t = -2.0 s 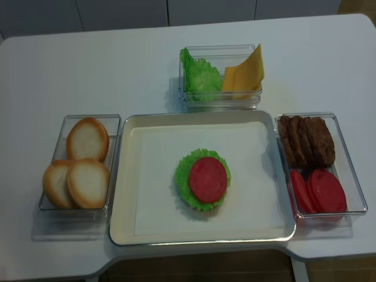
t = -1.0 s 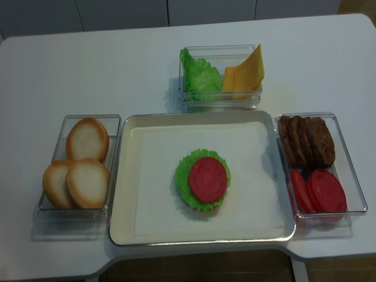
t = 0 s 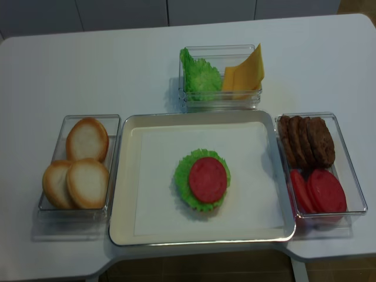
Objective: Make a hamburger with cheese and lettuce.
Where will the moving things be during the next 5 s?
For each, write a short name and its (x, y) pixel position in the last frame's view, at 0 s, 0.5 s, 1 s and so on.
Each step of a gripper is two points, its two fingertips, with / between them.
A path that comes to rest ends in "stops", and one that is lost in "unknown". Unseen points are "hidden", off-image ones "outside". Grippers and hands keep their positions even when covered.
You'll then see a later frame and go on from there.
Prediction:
black robot gripper: outside outside outside (295, 105)/(317, 99) (270, 125)/(291, 120) (271, 136)/(291, 131) (271, 137)/(291, 132) (271, 135)/(290, 131) (277, 136)/(289, 133) (280, 136)/(288, 134) (283, 132)/(291, 130)

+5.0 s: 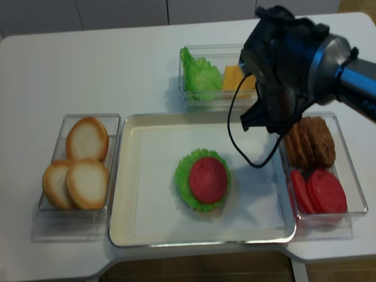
brown meat patty: (290, 140) (295, 133) (300, 123) (304, 116) (285, 125) (248, 151) (225, 159) (218, 164) (217, 165) (214, 170) (203, 187)
black robot gripper: (282, 133)/(290, 130) (289, 124)/(297, 122) (294, 111)/(302, 109) (298, 103)/(306, 101) (278, 113)/(286, 111) (241, 145)/(250, 141) (217, 156)/(226, 151) (208, 161)/(218, 154) (207, 162)/(218, 155) (199, 171)/(218, 157) (189, 179)/(216, 159)

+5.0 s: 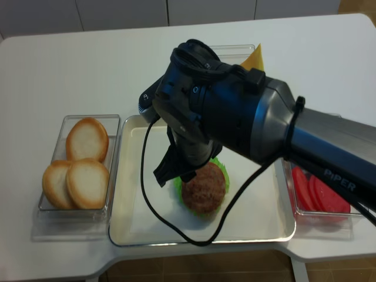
black robot gripper: (189, 179)/(216, 159) (203, 165)/(227, 149) (258, 126)/(280, 114) (335, 128)/(350, 121) outside outside outside outside outside outside outside

